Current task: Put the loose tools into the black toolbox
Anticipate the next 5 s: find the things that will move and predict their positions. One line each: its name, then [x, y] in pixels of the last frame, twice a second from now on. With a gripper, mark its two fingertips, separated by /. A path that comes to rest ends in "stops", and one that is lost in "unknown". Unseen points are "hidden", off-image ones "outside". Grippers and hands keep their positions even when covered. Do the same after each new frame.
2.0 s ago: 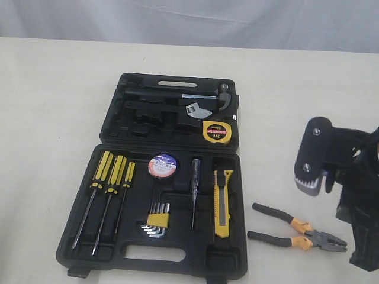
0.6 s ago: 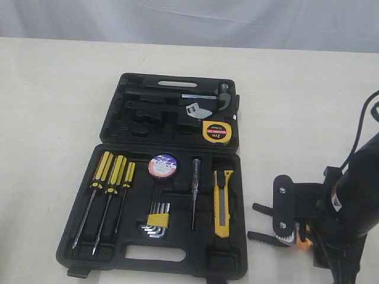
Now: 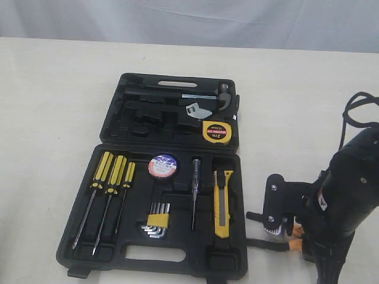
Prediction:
pliers with black and orange handles: [294, 236] [296, 234] [326, 232] [265, 99] [159, 92] [151, 118] [151, 125] [152, 127] [153, 130] stops
robot's right gripper: [315, 263]/[315, 233] [318, 259]/[318, 231] [352, 254]/[350, 223] [272, 126]/[279, 99] [178, 109]/[182, 88] [161, 132]/[163, 113] [161, 137]/[164, 118] [160, 130]/[167, 102] [139, 102]/[139, 102] [145, 119]/[145, 119] [141, 117]/[141, 117]

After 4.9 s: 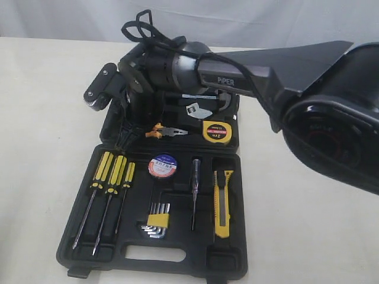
pliers with black and orange handles: [154, 131] [154, 131] [154, 131] [154, 131] [154, 131] [157, 139] [161, 152] [165, 164] hidden hidden hidden
black plastic toolbox: [159, 176] [159, 176] [159, 176] [159, 176] [159, 176] [162, 175] [167, 172] [173, 169] [171, 123] [203, 85] [205, 130]
robot's right gripper: [143, 126]/[143, 126] [108, 120]/[108, 120] [109, 254]/[109, 254] [120, 278]/[124, 270] outside/[124, 252] [144, 271]/[151, 231] [154, 233]/[156, 218] [145, 180]/[147, 168] [159, 77]/[161, 65] [196, 48]/[196, 39] [197, 101]/[197, 85]

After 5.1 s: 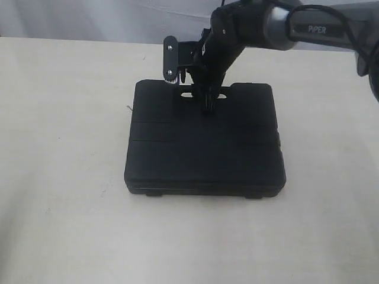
black plastic toolbox: [205, 139] [198, 129] [194, 125] [194, 131] [194, 134] stops
robot's right gripper: [196, 99]/[196, 77] [191, 79]/[200, 39] [189, 74]/[203, 36] [203, 81]/[213, 42] [240, 53]/[260, 7] [295, 70]/[331, 45] [259, 160]/[276, 143] [261, 168]/[277, 150] [359, 135]/[376, 128] [377, 164]/outside [370, 175]/outside

